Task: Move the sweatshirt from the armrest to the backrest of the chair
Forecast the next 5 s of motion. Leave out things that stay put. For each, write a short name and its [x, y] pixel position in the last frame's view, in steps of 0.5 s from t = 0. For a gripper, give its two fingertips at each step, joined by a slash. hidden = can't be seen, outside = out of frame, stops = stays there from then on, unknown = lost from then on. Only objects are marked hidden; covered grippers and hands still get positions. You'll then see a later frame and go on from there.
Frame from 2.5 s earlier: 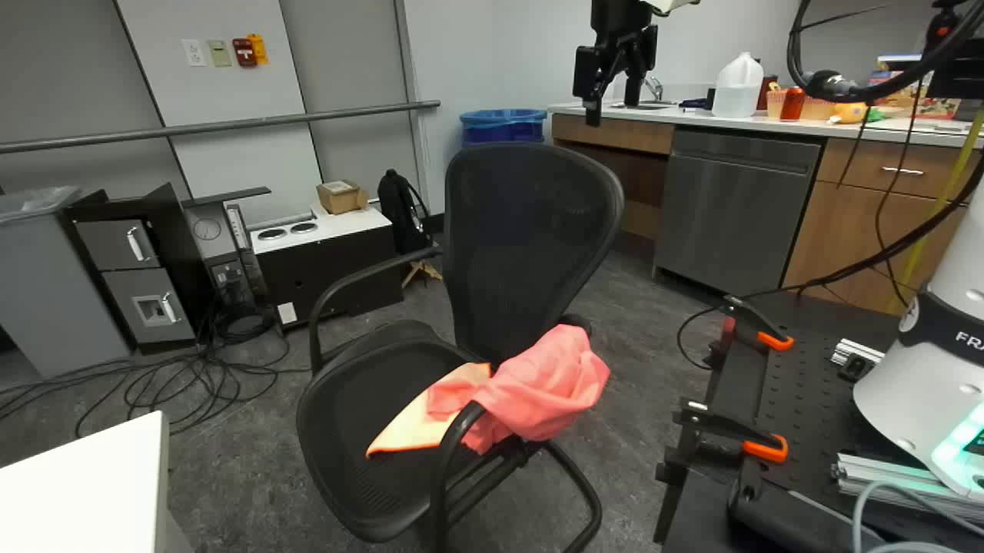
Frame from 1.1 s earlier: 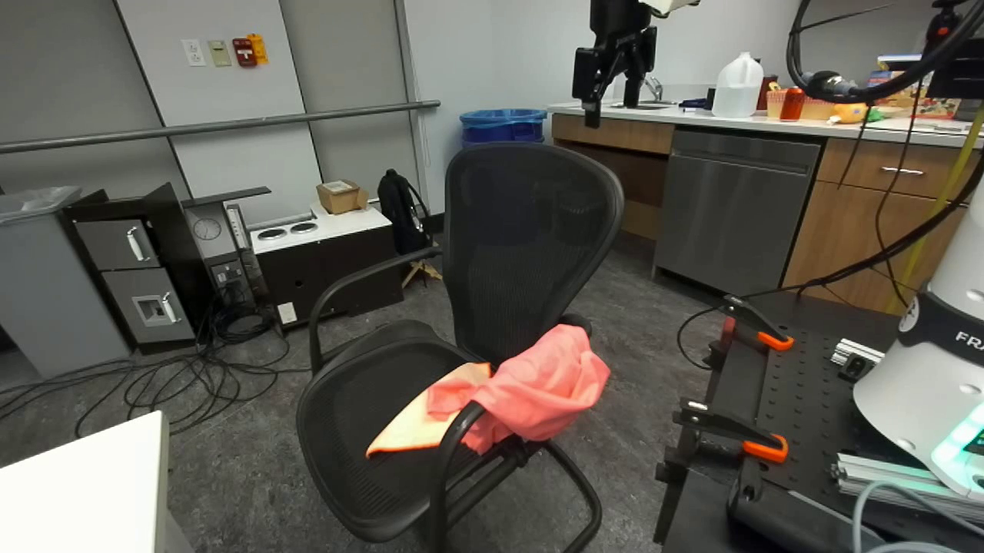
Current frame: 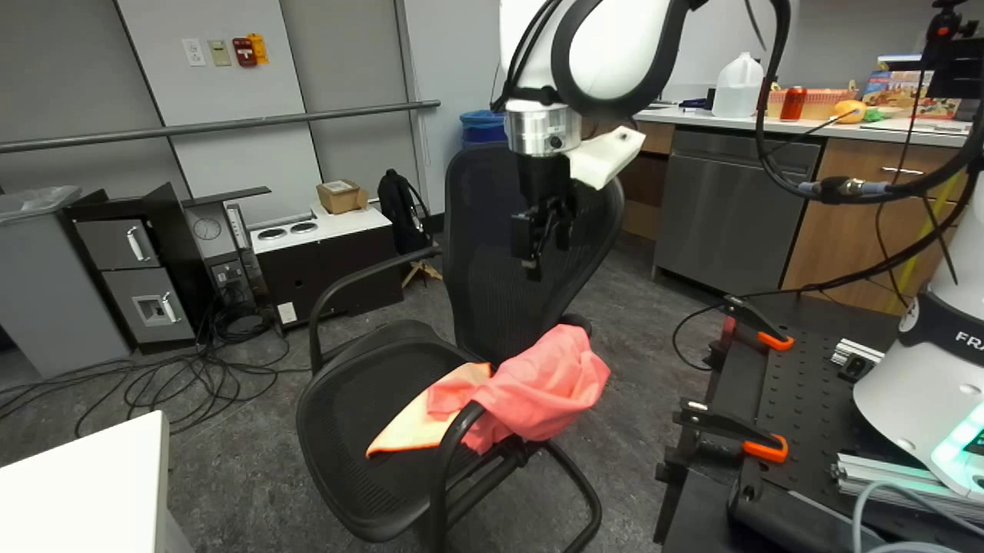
coral pink sweatshirt: [532, 389] [532, 389] [532, 389] [532, 389] [532, 389] [532, 389] [532, 384] [515, 364] [469, 309] [455, 242] [446, 183]
gripper: [560, 247]/[534, 275] [548, 279]/[523, 308] [546, 284]/[521, 312] [554, 310]/[530, 339] [561, 338]/[536, 368] [553, 348]/[538, 366] [541, 345]/[538, 349] [511, 315]/[507, 318] [453, 228]/[448, 229] [423, 132]/[418, 132] [447, 60]/[442, 59]

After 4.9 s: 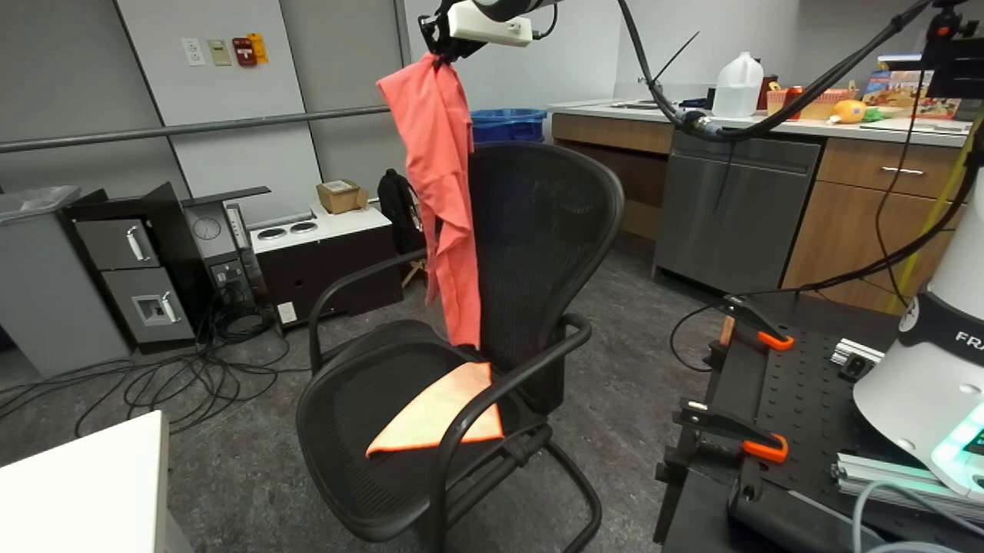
coral pink sweatshirt: [443, 184] [465, 171] [487, 158] [487, 171] [486, 184] [490, 187] [478, 220] stops
gripper: [442, 68]/[437, 67] [485, 38]/[480, 38] [519, 36]/[514, 36] [519, 25]/[514, 26] [514, 72]/[509, 73] [528, 73]/[524, 74] [544, 71]/[526, 76] [549, 67]/[513, 76] [544, 66]/[506, 72] [557, 46]/[518, 51] [564, 27]/[524, 30]

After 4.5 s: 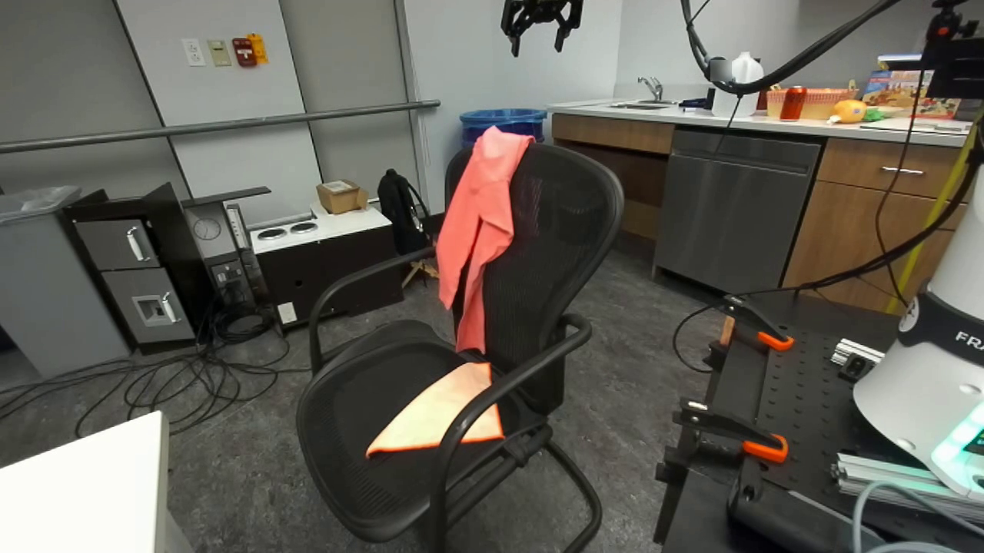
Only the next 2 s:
gripper: [557, 48]/[518, 53] [564, 28]/[523, 31] [574, 20]/[533, 23] stops

